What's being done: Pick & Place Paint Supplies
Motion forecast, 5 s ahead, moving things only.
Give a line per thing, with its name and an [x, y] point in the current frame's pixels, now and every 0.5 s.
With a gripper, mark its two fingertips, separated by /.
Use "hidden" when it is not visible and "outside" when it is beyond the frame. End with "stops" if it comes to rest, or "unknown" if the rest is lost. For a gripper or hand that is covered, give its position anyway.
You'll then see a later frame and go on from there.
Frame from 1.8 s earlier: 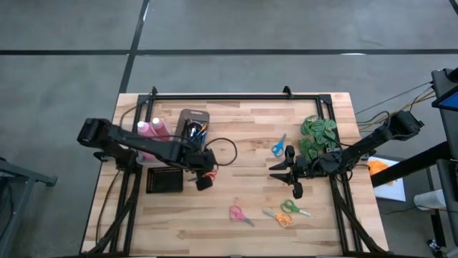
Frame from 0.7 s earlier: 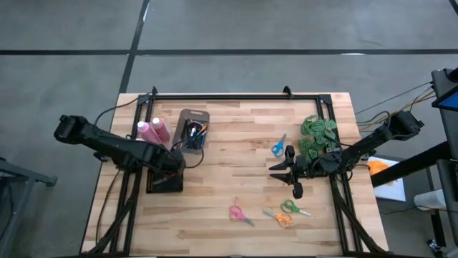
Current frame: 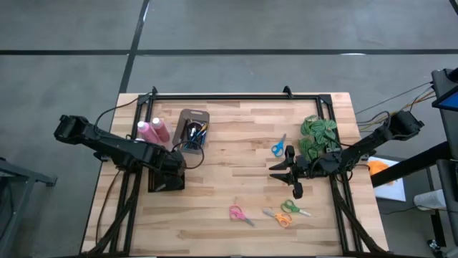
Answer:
robot's left gripper: [173, 171]/[174, 173] [173, 170]/[175, 174] [187, 170]/[188, 174] [208, 179]/[209, 183] [227, 192]/[227, 196] [233, 202]/[233, 207] [233, 205]/[234, 212] [233, 199]/[234, 209] [232, 198]/[233, 207] [232, 200]/[232, 203] [232, 201]/[232, 201]

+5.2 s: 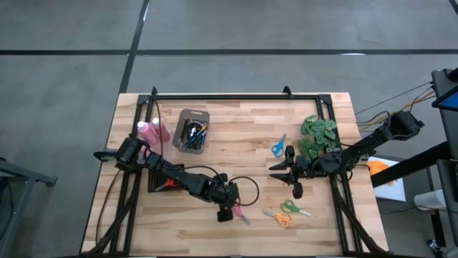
pink scissors: [238, 213] [235, 212] [220, 198] [205, 184] [185, 183] [169, 182] [165, 181] [166, 182] [166, 180] hidden hidden
robot's left gripper: [232, 201]/[232, 201] [229, 201]/[229, 201] [220, 189]/[220, 189] [196, 176]/[196, 176] [173, 174]/[173, 175] [156, 179]/[156, 179] [153, 179]/[154, 179] [154, 180]/[155, 180] [152, 179]/[158, 182] [166, 180]/[171, 185] [198, 180]/[200, 188]

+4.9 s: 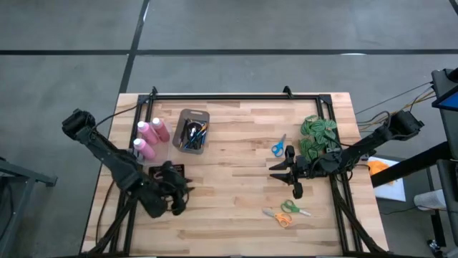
robot's left gripper: [190, 181]/[193, 188] [214, 184]/[214, 192] [214, 189]/[213, 197] stops
robot's right gripper: [269, 174]/[269, 169] [269, 174]/[269, 169] [269, 174]/[269, 169] [269, 174]/[269, 169] [270, 174]/[269, 169] [269, 175]/[268, 172] [279, 173]/[280, 169] [284, 167]/[283, 162] [281, 158]/[280, 154] stops

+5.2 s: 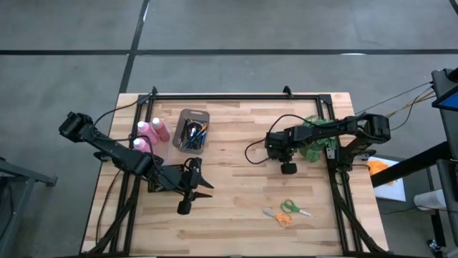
blue scissors: hidden hidden hidden hidden [227, 175] [215, 184] [215, 190] stops
robot's right gripper: [280, 158]/[280, 158] [276, 158]/[276, 157] [261, 164]/[261, 164] [248, 176]/[248, 176] [229, 187]/[229, 186] [216, 195]/[216, 194] [218, 200]/[217, 200] [219, 203]/[219, 203] [220, 205]/[217, 201] [220, 205]/[217, 200] [227, 200]/[225, 194]

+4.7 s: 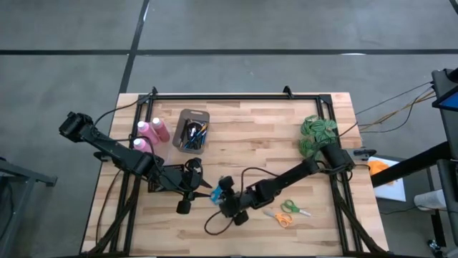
robot's left gripper: [212, 188]/[210, 196] [211, 188]/[210, 196] [210, 188]/[209, 196] [209, 187]/[208, 195] [209, 187]/[207, 195] [208, 187]/[206, 195] [208, 186]/[207, 194] [210, 187]/[212, 194] [219, 193]/[222, 199] [217, 197]/[221, 202] [217, 199]/[220, 205]
robot's right gripper: [221, 205]/[219, 199] [231, 196]/[231, 189] [257, 182]/[256, 175] [269, 175]/[268, 169] stops

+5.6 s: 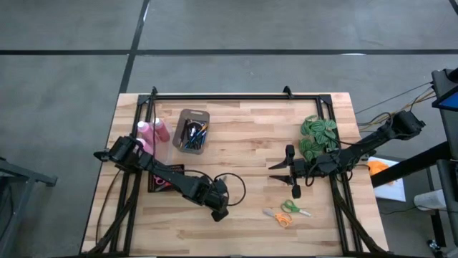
blue scissors: [217, 192] [215, 191] [209, 186] hidden [165, 181] stops
robot's left gripper: [218, 200]/[218, 200] [218, 199]/[219, 199] [204, 189]/[204, 189] [177, 189]/[177, 189] [160, 192]/[160, 192] [159, 190]/[159, 191] [159, 188]/[159, 194] [168, 188]/[169, 194] [194, 172]/[196, 178] [213, 177]/[212, 184] [213, 176]/[212, 183]

